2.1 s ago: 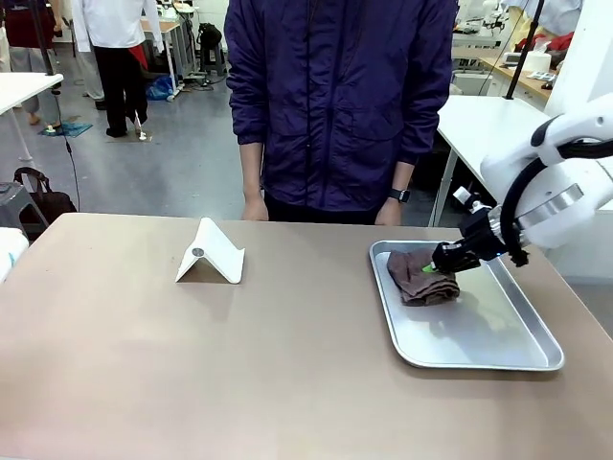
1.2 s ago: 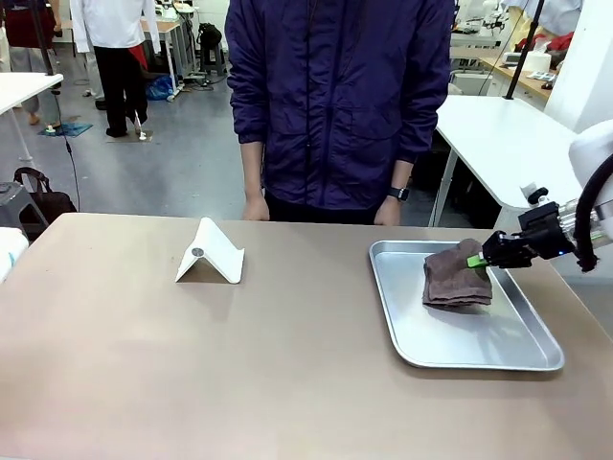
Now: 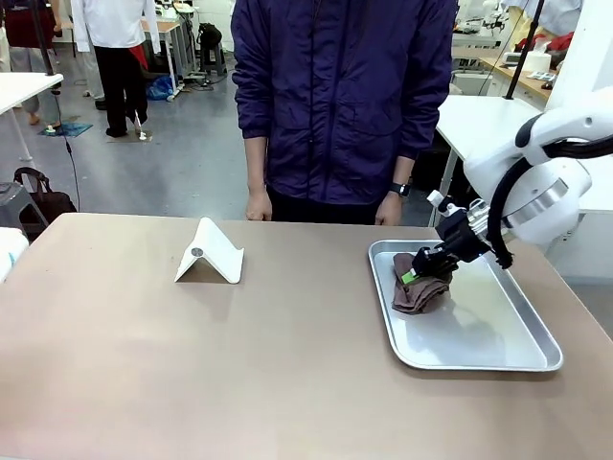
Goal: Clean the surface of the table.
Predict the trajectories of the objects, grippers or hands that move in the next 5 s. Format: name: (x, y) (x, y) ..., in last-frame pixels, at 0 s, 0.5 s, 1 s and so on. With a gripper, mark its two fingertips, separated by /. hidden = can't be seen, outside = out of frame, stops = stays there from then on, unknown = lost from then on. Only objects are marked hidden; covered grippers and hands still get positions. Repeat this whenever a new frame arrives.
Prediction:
brown cloth: (421, 284) (423, 294) (424, 305) (477, 285) (543, 259) (596, 238) (595, 238) (594, 238) (593, 238) (540, 214) (400, 195)
pink lint roller with black handle: (4, 251) (4, 251) (4, 251) (4, 251) (4, 251) (4, 251) (4, 251) (4, 251) (4, 251) (14, 230) (139, 208)
robot's left gripper: outside outside outside outside outside outside outside outside outside outside (84, 194)/(86, 205)
robot's right gripper: (406, 283)/(404, 282) (394, 287)/(393, 286) (407, 301)/(406, 300) (464, 267)/(463, 265) (574, 210)/(577, 206) outside outside outside outside (563, 195)/(566, 191) (415, 175)/(416, 172)

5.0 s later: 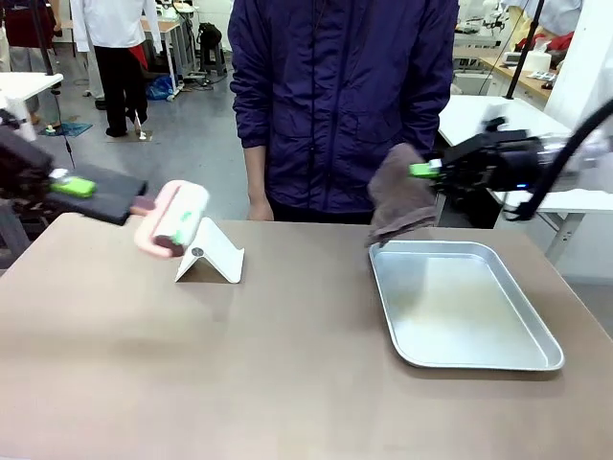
brown cloth: (400, 195) (363, 234) (333, 266) (332, 270) (329, 281) (330, 285) (330, 285) (329, 286) (332, 286) (341, 284) (353, 280)
pink lint roller with black handle: (139, 208) (186, 222) (224, 233) (222, 236) (222, 233) (224, 236) (222, 238) (220, 239) stops
robot's left gripper: (84, 194)/(86, 205) (185, 213)/(181, 220) (203, 221)/(197, 227) (202, 221)/(196, 227) (209, 213)/(201, 218) (210, 215)/(202, 219) (210, 218)/(201, 222) (217, 210)/(191, 224) (212, 209)/(186, 222) (191, 198)/(154, 219) (167, 189)/(131, 215)
robot's right gripper: (415, 175)/(416, 172) (338, 230)/(338, 227) (333, 246)/(333, 243) (331, 250)/(331, 248) (328, 265)/(326, 263) (330, 270)/(329, 268) (331, 271)/(329, 269) (336, 276)/(326, 264) (340, 277)/(325, 258) (351, 274)/(331, 248) (381, 253)/(352, 235)

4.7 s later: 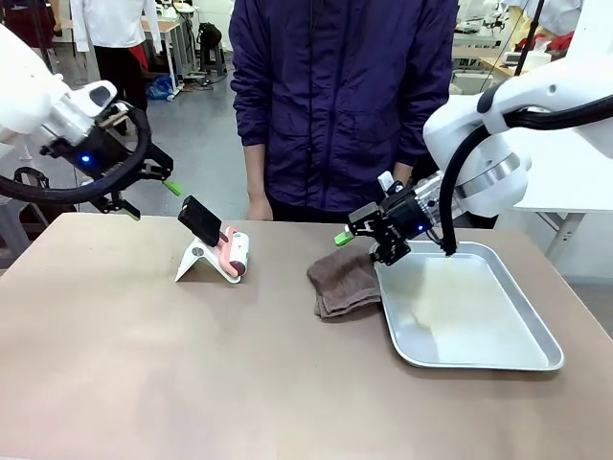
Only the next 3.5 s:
brown cloth: (345, 282) (358, 279) (366, 278) stops
robot's left gripper: (179, 193)/(142, 216) (166, 191)/(130, 217) (168, 198)/(134, 224) (129, 203)/(117, 238) outside/(8, 252) outside/(20, 262) outside/(13, 262) outside/(13, 263)
robot's right gripper: (360, 266)/(337, 243) (386, 246)/(355, 232) (356, 247)/(330, 233) (393, 255)/(391, 220) (482, 231)/(498, 189) (507, 224)/(528, 184) stops

